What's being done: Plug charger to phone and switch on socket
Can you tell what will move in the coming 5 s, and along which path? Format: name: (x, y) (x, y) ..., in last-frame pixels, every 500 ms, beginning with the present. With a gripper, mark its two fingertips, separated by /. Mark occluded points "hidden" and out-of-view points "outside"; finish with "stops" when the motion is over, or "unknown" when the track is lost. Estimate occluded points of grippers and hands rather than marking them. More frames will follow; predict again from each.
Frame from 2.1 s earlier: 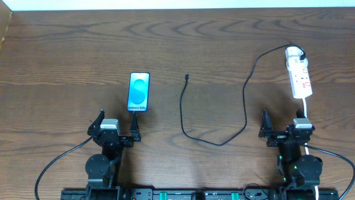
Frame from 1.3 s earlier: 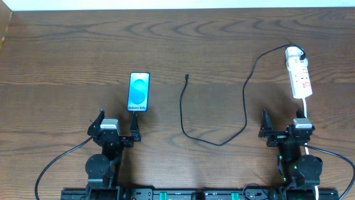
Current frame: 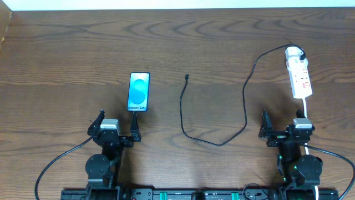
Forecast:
left gripper: (102, 110)/(135, 112) (102, 110)/(135, 112) (103, 109)/(136, 111) (104, 104)/(137, 106) (107, 96)/(141, 97) (110, 84)/(144, 85) (113, 71)/(146, 73) (118, 77)/(149, 78) (120, 83)/(149, 84) (123, 86)/(152, 87) (123, 88)/(152, 89)

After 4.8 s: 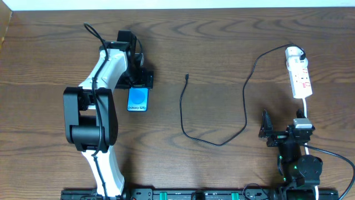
blue-screen smartphone: (139, 92) (139, 92) (139, 92) (139, 92) (139, 92) (139, 92) (139, 92) (139, 92) (141, 90) (143, 89) (155, 85)
left gripper: (123, 86)/(151, 87) (124, 91)/(152, 91) (124, 91)/(152, 92) (124, 92)/(153, 93) (124, 92)/(153, 93) (125, 92)/(153, 93) (127, 92)/(152, 93) (129, 91)/(150, 92) (131, 90)/(151, 90) (133, 88)/(153, 88) (152, 83)/(160, 86)

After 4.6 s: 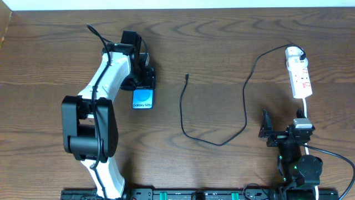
blue-screen smartphone: (143, 88) (160, 84) (176, 81) (171, 67) (162, 52) (151, 45) (148, 44) (151, 45) (160, 47) (168, 49) (168, 50)
left gripper: (133, 87)/(154, 88) (158, 82)/(162, 86) (184, 76)/(170, 83) (176, 61)/(166, 73) (164, 44)/(158, 60) (151, 35)/(149, 54) (148, 34)/(146, 53) (152, 35)/(149, 54) (160, 36)/(158, 56) (169, 38)/(166, 58) (169, 36)/(168, 60)
right gripper: (265, 110)/(299, 109) (265, 110)/(299, 109) (265, 110)/(299, 109) (265, 110)/(299, 109) (265, 110)/(299, 109) (265, 110)/(299, 109) (265, 110)/(299, 109) (263, 110)/(297, 109) (259, 109)/(292, 106) (256, 109)/(288, 104) (250, 101)/(277, 98)

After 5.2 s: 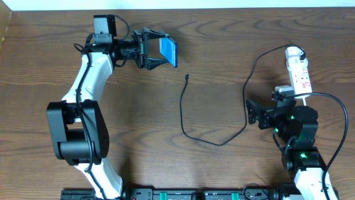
blue-screen smartphone: (169, 51) (169, 50) (169, 49) (169, 49) (169, 49) (175, 51) (182, 54) (189, 57) stops
left gripper: (168, 36)/(169, 60) (168, 35)/(170, 61) (168, 35)/(171, 61) (168, 35)/(171, 61) (168, 34)/(171, 61) (174, 36)/(177, 63) (182, 39)/(182, 66) (190, 42)/(188, 68) stops
right gripper: (247, 100)/(273, 96) (240, 100)/(259, 98) (236, 93)/(246, 94) (235, 84)/(239, 87) (234, 84)/(239, 87) (234, 84)/(239, 87) (220, 67)/(224, 71) (205, 50)/(210, 55) (184, 59)/(189, 62) (184, 57)/(189, 61) (189, 56)/(192, 59)

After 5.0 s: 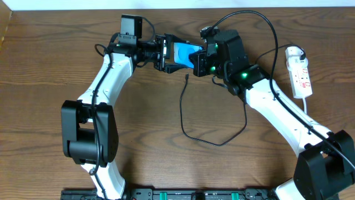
blue-screen smartphone: (188, 56) (198, 47) (201, 43) (196, 38) (192, 33) (191, 31) (189, 31) (188, 29) (187, 27) stops
left gripper: (189, 42)/(187, 67) (189, 43)/(187, 65) (187, 36)/(184, 56) (185, 27)/(183, 45) (185, 21)/(182, 38) (186, 16)/(180, 35) (186, 15)/(179, 34) (187, 16)/(179, 34) (188, 17)/(181, 32) (188, 16)/(181, 31) (182, 13)/(176, 28)
right gripper: (189, 56)/(192, 59) (198, 47)/(202, 52) (203, 43)/(207, 48) (199, 38)/(203, 44) (194, 33)/(199, 40) (193, 31)/(197, 38) (188, 29)/(193, 37) (184, 27)/(190, 36) (186, 26)/(191, 34) stops

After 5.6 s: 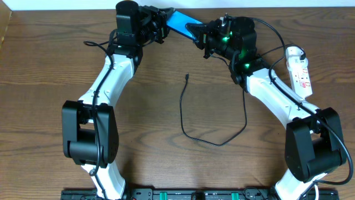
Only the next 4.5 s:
blue-screen smartphone: (185, 26) (184, 26) (184, 26) (179, 31) (160, 41) (139, 42) (126, 41) (123, 41) stops
left gripper: (175, 9)/(169, 25) (175, 11)/(169, 26) (177, 13)/(171, 25) (175, 17)/(170, 25) (161, 23)/(157, 29) (141, 24)/(138, 28) (126, 22)/(123, 27) (123, 22)/(120, 27) stops
right gripper: (186, 25)/(191, 33) (184, 25)/(190, 34) (185, 25)/(190, 36) (186, 30)/(195, 51) (197, 52)/(202, 61) (196, 69)/(199, 73) (189, 68)/(193, 71) (185, 73)/(191, 76) (184, 78)/(190, 80) (184, 80)/(188, 82)

